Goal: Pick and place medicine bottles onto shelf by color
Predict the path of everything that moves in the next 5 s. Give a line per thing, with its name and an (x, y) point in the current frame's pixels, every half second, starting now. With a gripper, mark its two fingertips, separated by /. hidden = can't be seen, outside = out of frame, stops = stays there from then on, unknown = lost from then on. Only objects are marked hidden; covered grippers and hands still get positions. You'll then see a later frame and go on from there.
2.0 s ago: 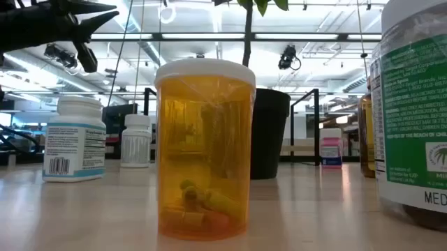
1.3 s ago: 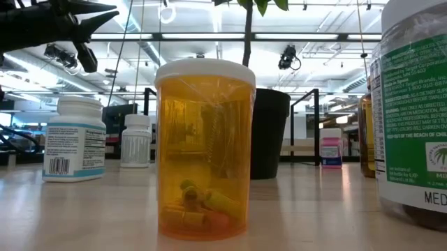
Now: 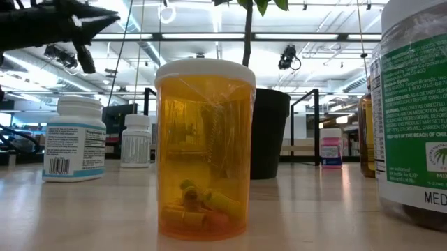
robot's left gripper: (121, 21)/(120, 17) (103, 34)/(101, 31) outside outside outside outside (130, 33)/(129, 20) (151, 79)/(141, 67) (149, 106)/(127, 98) (149, 119)/(126, 116) (148, 132)/(123, 130)
robot's right gripper: outside outside outside outside outside outside outside/(331, 18) (344, 11)/(347, 36) (348, 7)/(351, 33) (350, 4)/(353, 33) (349, 1)/(354, 31)

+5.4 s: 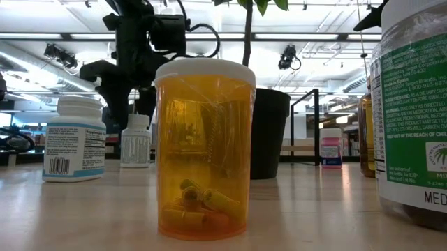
small white bottle: (135, 141) (168, 103) (186, 91) (188, 116) (187, 124) (186, 129) stops
robot's left gripper: (145, 130)/(125, 127) (176, 93)/(167, 91) (192, 80)/(190, 79) (191, 107)/(190, 107) (188, 114)/(187, 113) (182, 121)/(181, 119) (184, 120)/(184, 120) (182, 120)/(182, 119) (187, 110)/(188, 108) (185, 77)/(189, 71) (142, 38)/(143, 21)

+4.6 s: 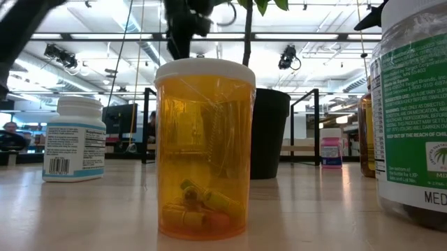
white bottle with light blue label: (75, 139) (75, 139) (75, 139) (75, 139) (75, 139) (79, 137) (91, 126) (119, 119) (157, 115) (174, 117) (177, 123)
robot's left gripper: (181, 70)/(185, 63) (132, 31)/(133, 12) (99, 63)/(111, 42) (58, 91)/(92, 83) (63, 107)/(101, 104) (68, 113)/(101, 112) (82, 112)/(98, 110) (133, 80)/(133, 72) (170, 89)/(166, 86) (181, 111)/(176, 110) (176, 116)/(171, 115)
robot's right gripper: outside/(355, 30) outside/(353, 30) outside/(354, 30) (364, 1)/(360, 32) (375, 1)/(368, 33) (377, 4)/(371, 35) (377, 4)/(370, 36) (373, 6)/(371, 37) (354, 16)/(364, 42) stops

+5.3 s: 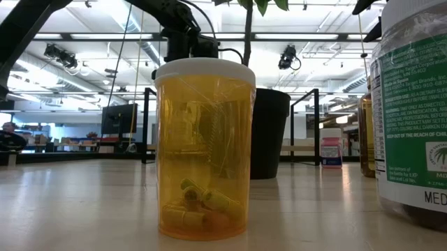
bottle with dark blue label: hidden hidden hidden hidden hidden hidden hidden (22, 118) (121, 78) hidden hidden
robot's left gripper: (179, 116)/(173, 115) (177, 101)/(171, 100) (169, 57)/(171, 47) (38, 40)/(61, 34) outside outside outside outside/(22, 95) (131, 67)/(136, 59) (176, 69)/(178, 66) (192, 93)/(194, 92)
robot's right gripper: (353, 16)/(364, 42) (355, 15)/(365, 42) (362, 11)/(366, 40) (367, 9)/(365, 38) (377, 8)/(371, 38) (380, 5)/(374, 38) (380, 5)/(374, 38) (380, 5)/(374, 38) (355, 23)/(365, 46) (340, 36)/(359, 55) (346, 35)/(361, 56)

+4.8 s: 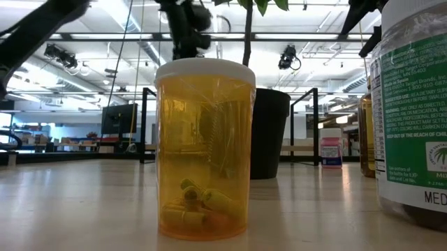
bottle with dark blue label: hidden (203, 105) (203, 116) (204, 122) (204, 128) stops
robot's left gripper: (191, 80)/(193, 78) (207, 94)/(209, 94) (210, 108)/(209, 109) (209, 119)/(206, 120) (211, 120)/(206, 121) (211, 120)/(206, 122) (209, 112)/(205, 114) (199, 85)/(199, 87) (184, 35)/(190, 33) (176, 4)/outside outside
robot's right gripper: (342, 36)/(360, 56) (354, 30)/(366, 54) (354, 29)/(368, 53) (355, 28)/(370, 53) (357, 26)/(373, 51) (358, 25)/(373, 51) (358, 25)/(373, 51) (371, 43)/(379, 62) (369, 103)/(387, 114) (335, 113)/(353, 122) (326, 137)/(344, 140)

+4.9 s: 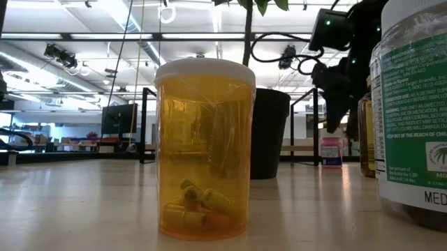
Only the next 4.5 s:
pink bottle with white cap: (331, 149) (331, 149) (331, 149) (308, 109) (290, 96) hidden hidden hidden hidden hidden
robot's right gripper: (328, 134)/(346, 138) (324, 137)/(339, 140) (326, 138)/(336, 139) (302, 95)/(312, 101) (283, 82)/(291, 88) (256, 94)/(264, 100) (228, 90)/(234, 95) (208, 102)/(214, 105) (212, 113)/(219, 115) (211, 112)/(218, 114)

